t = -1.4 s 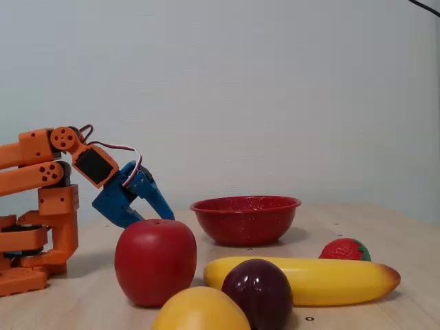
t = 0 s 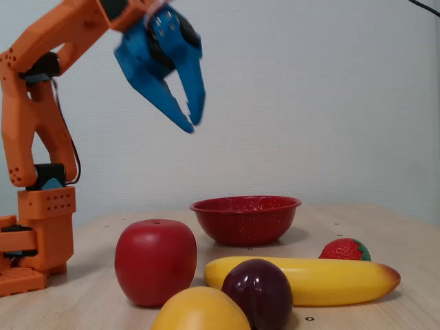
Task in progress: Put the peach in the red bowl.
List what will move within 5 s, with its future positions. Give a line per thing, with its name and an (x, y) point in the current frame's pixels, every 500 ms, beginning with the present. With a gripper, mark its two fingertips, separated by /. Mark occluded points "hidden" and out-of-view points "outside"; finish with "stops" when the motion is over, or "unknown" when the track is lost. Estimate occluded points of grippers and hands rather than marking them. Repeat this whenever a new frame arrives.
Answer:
yellow peach: (201, 325) (201, 325) (201, 325) (193, 325) (164, 325) (164, 326) (179, 301) (230, 176) (270, 86) (263, 137) (256, 187)
blue robot gripper: (191, 131)/(196, 124) (160, 200)/(206, 190) (130, 269)/(217, 255) (105, 325)/(225, 312) (103, 329)/(225, 329) (109, 329)/(227, 329) (129, 308)/(236, 303) (201, 195)/(272, 168) (257, 113)/(300, 70) (247, 150)/(295, 118) (236, 188)/(289, 165)

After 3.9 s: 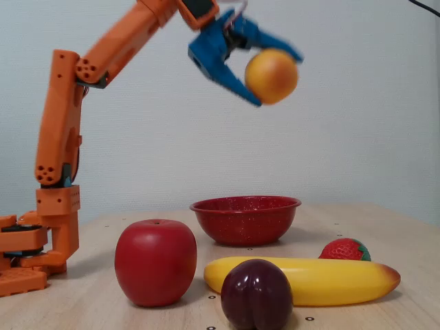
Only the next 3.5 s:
yellow peach: (272, 76) (264, 127) (257, 177) (252, 217) (256, 217) (260, 217) stops
blue robot gripper: (259, 105)/(301, 60) (249, 143)/(296, 108) (239, 180)/(290, 156) (226, 212)/(277, 196) (202, 222)/(234, 209) (178, 231)/(191, 221) (171, 234)/(180, 225) (169, 235)/(177, 226)

